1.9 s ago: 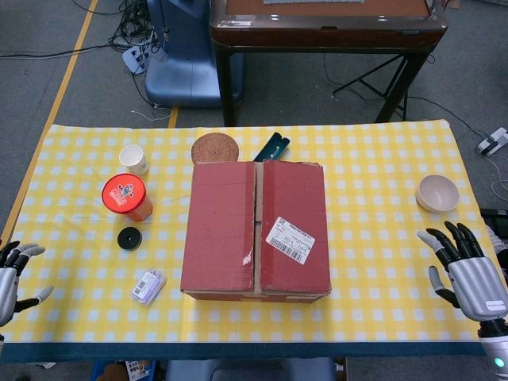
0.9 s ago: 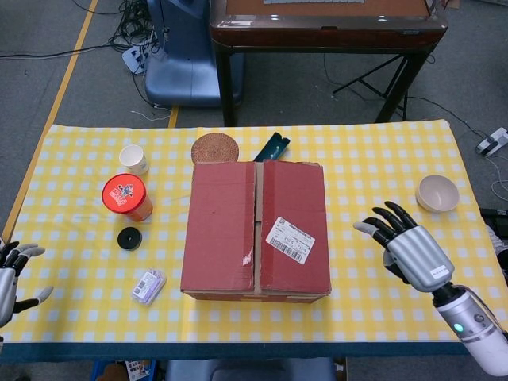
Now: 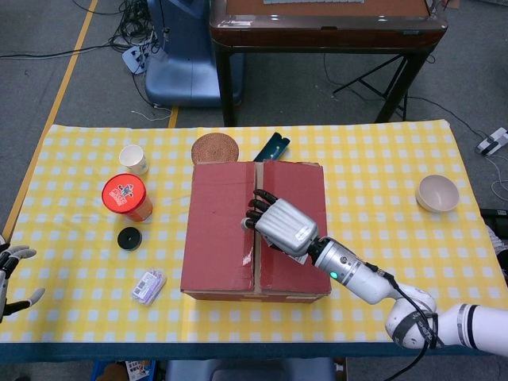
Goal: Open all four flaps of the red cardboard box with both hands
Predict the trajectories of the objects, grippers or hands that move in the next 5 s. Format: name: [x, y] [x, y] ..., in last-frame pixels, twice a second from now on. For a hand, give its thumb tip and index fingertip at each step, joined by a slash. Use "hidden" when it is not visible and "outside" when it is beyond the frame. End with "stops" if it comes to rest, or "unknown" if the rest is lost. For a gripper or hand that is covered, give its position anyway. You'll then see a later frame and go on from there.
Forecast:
red cardboard box: [256, 231] [256, 231] [256, 231] [256, 230] [256, 229] [260, 228] [273, 231] stops
left robot hand: [43, 289]/[35, 252] [40, 291]/[33, 256] [40, 291]/[32, 256] [43, 287]/[34, 252] [49, 283]/[41, 247] [54, 280]/[48, 243] [56, 278]/[51, 241] [79, 274]/[80, 236] [133, 274]/[145, 241] [198, 275]/[217, 251] [240, 276]/[258, 256]
right robot hand: [266, 237]/[243, 226] [263, 235]/[242, 223] [268, 236]/[251, 225] [277, 229]/[259, 217] [311, 223]/[288, 203] [341, 220]/[319, 202] [381, 224]/[359, 208] [397, 230]/[376, 215] [404, 234]/[384, 222] [412, 233]/[395, 224] [417, 230]/[399, 220]

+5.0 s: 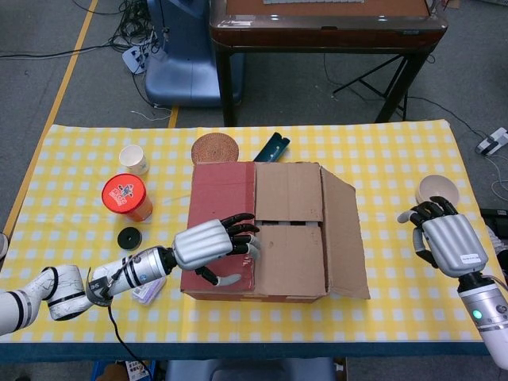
red cardboard box: [273, 232] [273, 232] [273, 232] [271, 232] [263, 230] [263, 228] [253, 225] [245, 228] [240, 230] stops
left robot hand: [240, 276]/[258, 256] [254, 269]/[266, 251] [256, 262]/[263, 248] [254, 255]/[256, 243] [243, 243]/[244, 229] [217, 217]/[218, 206] [174, 190]/[177, 183] [149, 191]/[150, 183] [129, 201]/[132, 187] [117, 216]/[126, 195] [106, 220]/[116, 197]
right robot hand: [417, 230]/[399, 220] [421, 230]/[404, 221] [426, 231]/[409, 221] [429, 232]/[411, 222] [431, 233]/[413, 222] [429, 230]/[411, 219] [425, 228]/[407, 217] [397, 223]/[380, 211] [358, 223]/[341, 194] [315, 226]/[297, 177] [299, 224]/[278, 178]

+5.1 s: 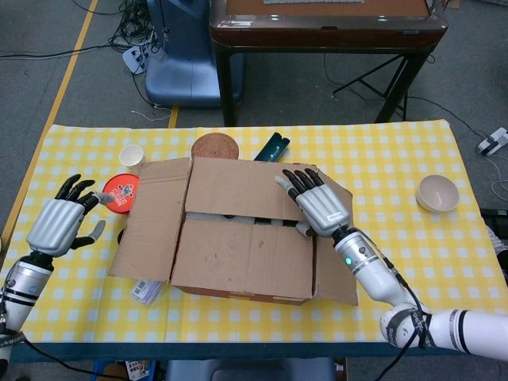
red cardboard box: [240, 230] [240, 230] [240, 227] [240, 218] [240, 221] [240, 228] stops
left robot hand: [103, 221]/[113, 198] [101, 224]/[110, 201] [99, 225]/[107, 203] [93, 226]/[101, 204] [87, 225]/[97, 202] [85, 225]/[94, 203] [80, 227]/[88, 206] [79, 230]/[87, 209] stops
right robot hand: [298, 225]/[276, 178] [305, 214]/[278, 156] [310, 166]/[302, 108] [321, 138]/[322, 81] [330, 144]/[329, 95] [334, 179]/[318, 153] [329, 220]/[307, 207] [315, 229]/[298, 222] [308, 231]/[292, 224] [309, 232]/[293, 227] [316, 233]/[295, 231]

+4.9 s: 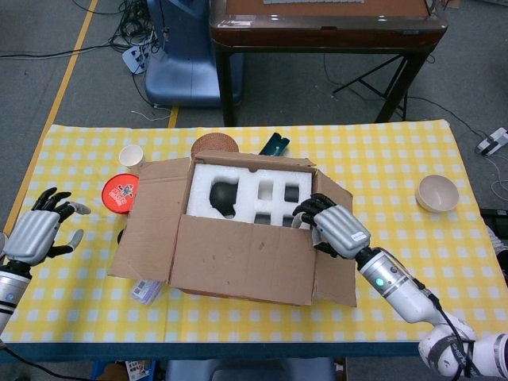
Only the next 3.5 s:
red cardboard box: [240, 229] [240, 229] [240, 229] [240, 229] [240, 230] [238, 243] [239, 248] [239, 250]
left robot hand: [82, 230]/[90, 211] [83, 230]/[92, 211] [85, 231]/[94, 211] [88, 231]/[97, 212] [90, 231]/[98, 212] [87, 232]/[96, 213] [84, 232]/[92, 213] [69, 235]/[76, 215]
right robot hand: [314, 230]/[294, 228] [321, 240]/[295, 238] [327, 256]/[296, 258] [332, 276]/[296, 286] [332, 290]/[295, 302] [322, 302]/[287, 316] [333, 282]/[299, 290] [389, 253]/[361, 244]

